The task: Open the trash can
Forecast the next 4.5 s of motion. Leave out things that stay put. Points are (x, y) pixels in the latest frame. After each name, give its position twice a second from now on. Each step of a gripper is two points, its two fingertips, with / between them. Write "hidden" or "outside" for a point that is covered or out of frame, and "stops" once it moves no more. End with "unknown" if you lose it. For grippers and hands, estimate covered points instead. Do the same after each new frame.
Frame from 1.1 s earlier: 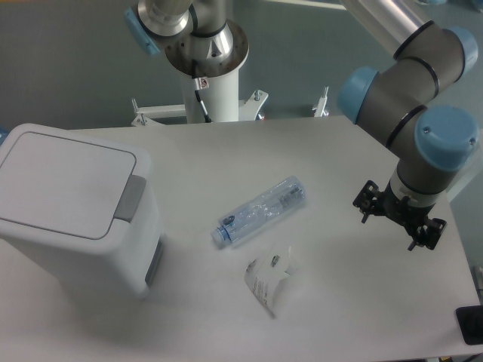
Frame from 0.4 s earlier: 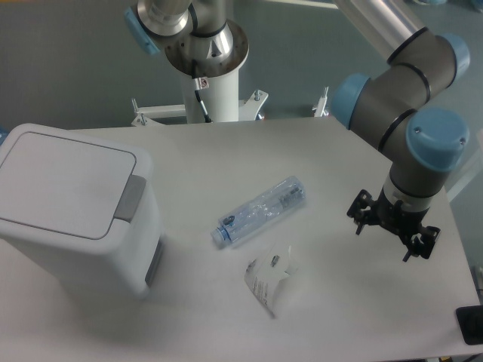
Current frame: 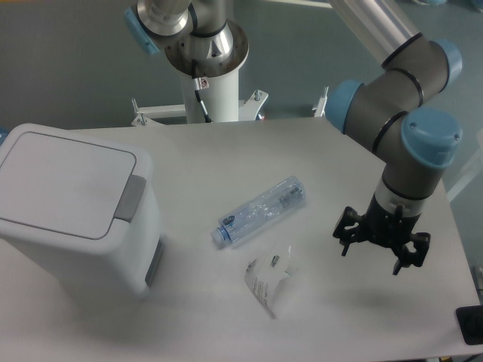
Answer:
white trash can lid: (65, 185) (65, 185) (65, 185) (65, 185) (65, 185) (65, 185) (65, 185) (27, 160) (8, 147) (8, 149)
gripper: (392, 281)/(343, 266) (357, 300)/(309, 289) (279, 284)/(224, 270) (204, 242)/(146, 224) (190, 238)/(135, 221) (189, 238)/(135, 221) (185, 235)/(131, 218) (185, 237)/(131, 220) (184, 237)/(131, 220) (215, 240)/(160, 223)

